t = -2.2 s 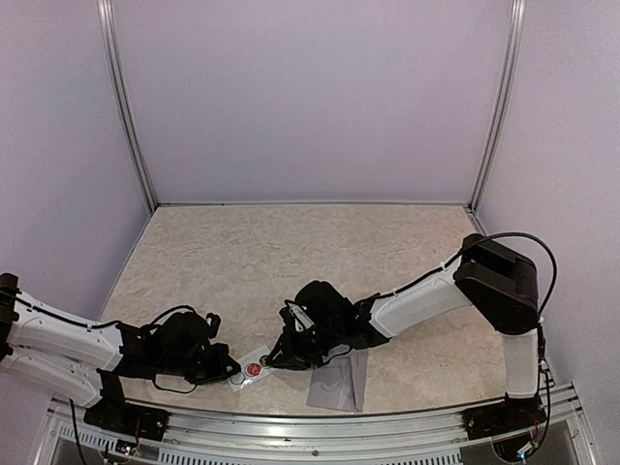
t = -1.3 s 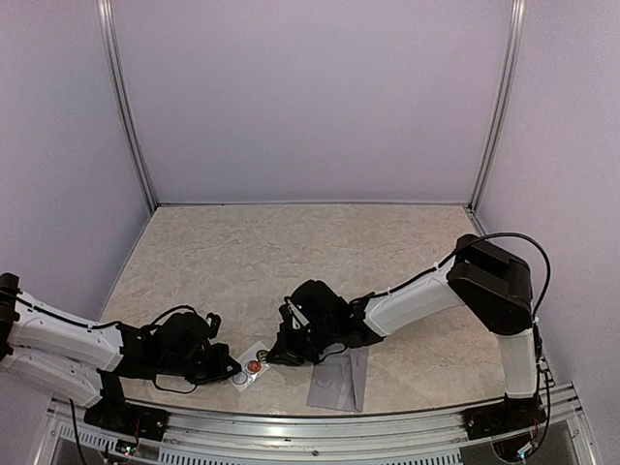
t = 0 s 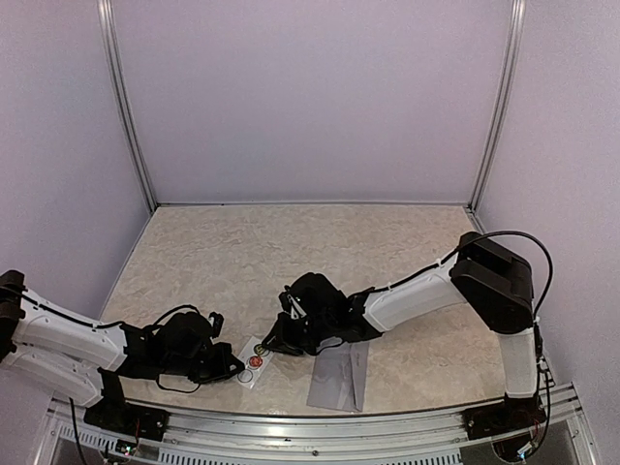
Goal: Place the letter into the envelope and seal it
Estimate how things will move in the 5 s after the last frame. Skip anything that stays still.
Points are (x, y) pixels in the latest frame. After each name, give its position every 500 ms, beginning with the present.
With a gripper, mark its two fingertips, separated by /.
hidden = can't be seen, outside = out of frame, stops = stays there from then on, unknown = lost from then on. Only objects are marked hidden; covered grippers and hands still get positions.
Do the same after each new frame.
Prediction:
round green seal sticker: (261, 350) (260, 350) (258, 348) (252, 327) (291, 307) (353, 323) (357, 343) (350, 352) (343, 361) stops
robot's left gripper: (242, 367)/(243, 367) (243, 367)/(243, 367) (243, 367)/(243, 367) (243, 367)/(244, 367) (236, 355)/(240, 354) (295, 321)/(301, 320) (323, 351)/(326, 351) (320, 360)/(322, 360) (322, 361)/(324, 361) (332, 357)/(333, 357) (342, 363)/(343, 363)
robot's right gripper: (264, 345)/(269, 347) (265, 347)/(269, 348) (262, 347)/(262, 347) (250, 328)/(250, 328) (290, 291)/(290, 291) (373, 328)/(373, 328) (359, 341)/(359, 341) (350, 353)/(350, 353) (347, 361)/(347, 361) stops

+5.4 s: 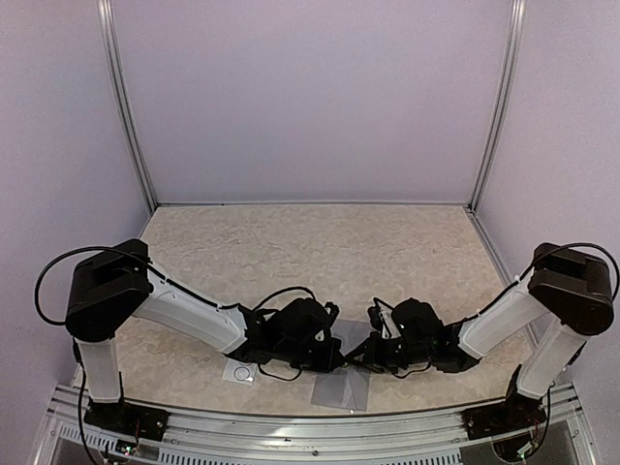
robot's right gripper: (346, 359)/(346, 359) (345, 341)/(346, 341) (345, 353)/(345, 353) (351, 355)/(351, 355) (351, 358)/(351, 359) (350, 358)/(350, 358) (353, 358)/(353, 358) (354, 353)/(355, 353) (352, 360)/(352, 360) stops

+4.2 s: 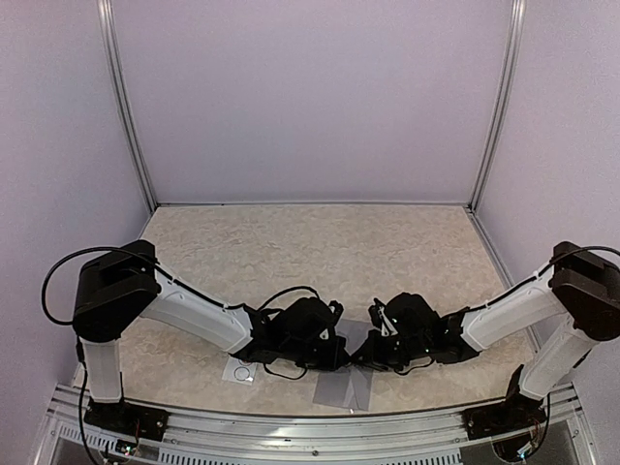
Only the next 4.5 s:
robot's left gripper: (347, 361)/(347, 361) (340, 362)/(340, 362) (339, 363)/(340, 363) (339, 363)/(340, 363) (339, 362)/(339, 362) (339, 362)/(339, 362) (334, 362)/(335, 362) (300, 327)/(327, 328) (168, 261)/(198, 248) (110, 270)/(141, 256)
robot's right gripper: (351, 360)/(351, 360) (348, 360)/(348, 360) (349, 358)/(349, 358) (344, 359)/(344, 359) (345, 360)/(345, 360) (348, 364)/(348, 364) (359, 368)/(359, 368) (369, 327)/(388, 332) (426, 264)/(456, 271) (471, 256)/(502, 260)

